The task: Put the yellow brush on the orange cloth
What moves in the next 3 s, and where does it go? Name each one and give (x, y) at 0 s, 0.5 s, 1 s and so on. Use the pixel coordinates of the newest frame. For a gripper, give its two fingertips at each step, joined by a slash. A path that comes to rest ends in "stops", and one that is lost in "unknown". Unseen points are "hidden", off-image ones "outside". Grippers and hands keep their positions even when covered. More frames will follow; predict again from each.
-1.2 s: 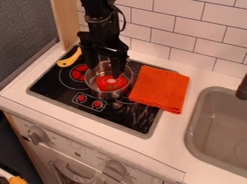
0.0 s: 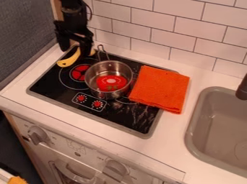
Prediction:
yellow brush: (77, 56) (73, 60) (69, 63) (83, 46) (144, 64) (157, 78) (174, 96)
black robot gripper: (64, 51)/(85, 56) (66, 55)/(85, 61) (67, 60)/(86, 65) (78, 44)/(102, 48) (136, 61)/(163, 65) (148, 77)/(175, 81) (146, 78)/(177, 82)

